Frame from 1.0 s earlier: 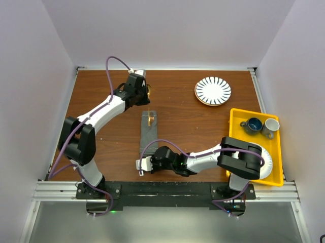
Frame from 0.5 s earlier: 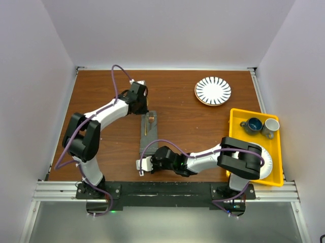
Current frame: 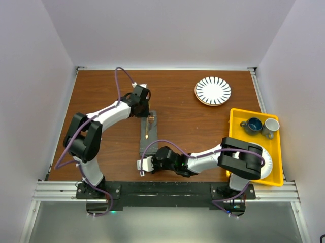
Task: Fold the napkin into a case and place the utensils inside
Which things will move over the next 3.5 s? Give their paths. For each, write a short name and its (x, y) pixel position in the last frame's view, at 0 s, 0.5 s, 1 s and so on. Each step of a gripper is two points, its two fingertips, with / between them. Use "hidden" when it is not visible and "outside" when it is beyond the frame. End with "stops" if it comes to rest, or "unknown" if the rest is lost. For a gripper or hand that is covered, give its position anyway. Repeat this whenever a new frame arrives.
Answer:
gold spoon: (147, 119) (147, 115) (145, 118) (146, 125) (146, 129) stops
robot's left gripper: (147, 115)/(147, 115) (145, 108)/(145, 108) (145, 118)/(145, 118) (145, 123)/(145, 123) (145, 127)/(145, 127) (143, 128)/(147, 128) (141, 111)/(149, 110) (117, 93)/(133, 91)
robot's right gripper: (149, 161)/(148, 157) (149, 161)/(148, 157) (149, 161)/(148, 157) (149, 161)/(148, 157) (149, 161)/(148, 157) (149, 161)/(148, 157) (149, 163)/(148, 156) (150, 168)/(148, 153)

